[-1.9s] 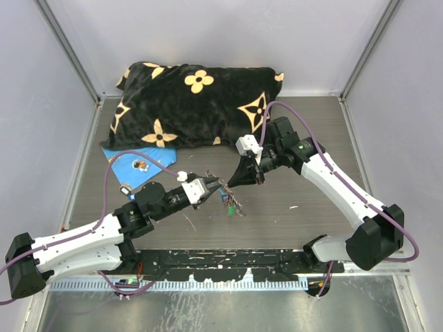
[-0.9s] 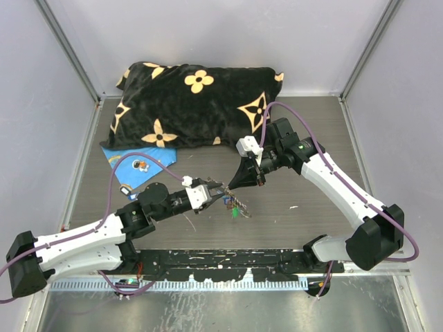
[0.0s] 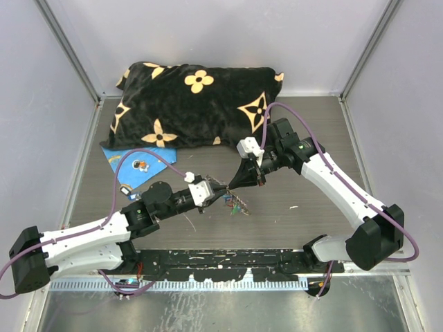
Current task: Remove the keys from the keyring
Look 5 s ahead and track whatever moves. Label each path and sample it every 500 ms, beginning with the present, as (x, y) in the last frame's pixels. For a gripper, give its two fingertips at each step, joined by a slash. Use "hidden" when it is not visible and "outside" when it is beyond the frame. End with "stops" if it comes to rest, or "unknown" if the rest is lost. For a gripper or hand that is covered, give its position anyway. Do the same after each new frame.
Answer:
large keyring with coloured-tag keys: (232, 199) (233, 200) (226, 202) (220, 204) (220, 206) (221, 205) (223, 203) (224, 203) (222, 204) (226, 209) (227, 210)
robot's left gripper: (228, 187)/(229, 190) (227, 189)/(227, 190) (220, 189)/(220, 189) (217, 191)/(218, 192) (218, 191)/(218, 191) (218, 192)/(218, 192) (219, 194)/(219, 195) (217, 191)/(222, 201) (211, 191)/(215, 197) (221, 197)/(223, 202) (217, 196)/(219, 200)
robot's right gripper: (228, 187)/(228, 187) (230, 191)/(229, 187) (233, 188)/(229, 176) (224, 188)/(221, 177) (221, 191)/(219, 183) (218, 192)/(218, 189) (220, 192)/(220, 192) (223, 194)/(223, 194) (224, 195)/(224, 195) (228, 200)/(228, 200) (228, 201)/(228, 201)

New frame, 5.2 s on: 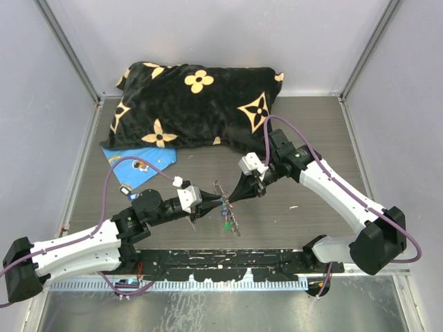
large keyring with coloured-tag keys: (227, 210) (229, 211) (229, 210) (232, 211) (234, 213) (233, 213) (233, 213) (234, 213) (238, 209) (236, 201) (236, 202)

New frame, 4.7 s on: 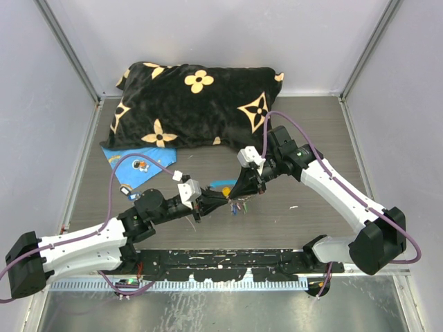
large keyring with coloured-tag keys: (232, 194) (239, 209) (227, 203) stops
robot's left gripper: (227, 200)/(227, 200) (224, 194)/(227, 202) (211, 187)/(217, 198) (214, 195)/(217, 199) (220, 199)/(222, 202) (224, 198)/(226, 202) (221, 198)/(223, 203) (222, 194)/(225, 200) (224, 192)/(227, 199) stops

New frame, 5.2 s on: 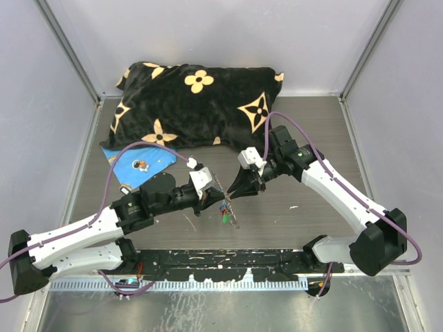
large keyring with coloured-tag keys: (226, 206) (224, 213) (218, 217) (220, 216) (221, 216) (223, 210) stops
robot's left gripper: (224, 195)/(225, 196) (223, 198)/(223, 199) (217, 203)/(218, 204) (218, 201)/(219, 202) (218, 201)/(219, 201) (209, 198)/(213, 207) (218, 196)/(221, 203) (219, 197)/(221, 204) (221, 201)/(222, 204) stops
robot's right gripper: (230, 197)/(227, 192) (230, 198)/(226, 189) (226, 202)/(222, 193) (220, 208)/(217, 201) (217, 205)/(217, 205) (221, 203)/(221, 203) stops

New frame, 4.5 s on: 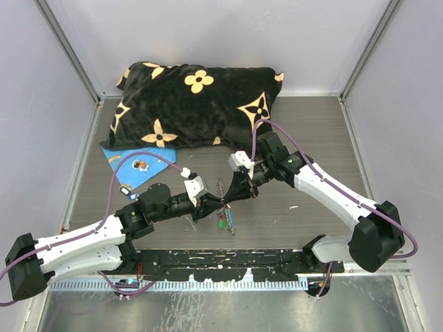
large keyring with coloured-tag keys: (225, 210) (224, 210) (223, 209) (223, 209) (224, 210) (224, 210) (224, 210) (223, 209) (221, 207) (218, 201) (217, 195)
robot's left gripper: (222, 201)/(224, 204) (224, 202)/(224, 203) (223, 202)/(223, 203) (223, 202)/(223, 203) (223, 197)/(225, 200) (220, 196)/(223, 202) (223, 198)/(224, 201) (223, 200)/(223, 201) (219, 196)/(219, 196) (218, 190)/(218, 190) (215, 185)/(216, 186)
robot's right gripper: (223, 201)/(223, 201) (223, 201)/(223, 200) (224, 202)/(223, 198) (224, 200)/(224, 200) (224, 200)/(224, 200) (224, 200)/(224, 200) (224, 201)/(224, 201) (228, 199)/(225, 193) (231, 201)/(228, 193) (227, 203)/(223, 191) (221, 200)/(218, 188)

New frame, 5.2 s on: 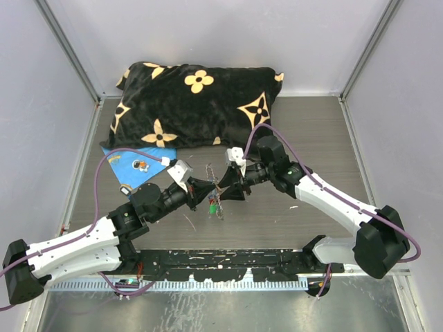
large keyring with coloured-tag keys: (215, 194) (216, 193) (214, 194) (218, 200) (219, 205) (222, 209) stops
robot's left gripper: (214, 183)/(215, 184) (213, 182)/(213, 182) (212, 184)/(213, 184) (216, 190)/(217, 190) (218, 197)/(218, 198) (221, 201)/(221, 202) stops
robot's right gripper: (218, 198)/(217, 188) (217, 189)/(217, 188) (220, 184)/(220, 183) (223, 190)/(223, 189) (226, 196)/(226, 195) (227, 198)/(227, 197) stops

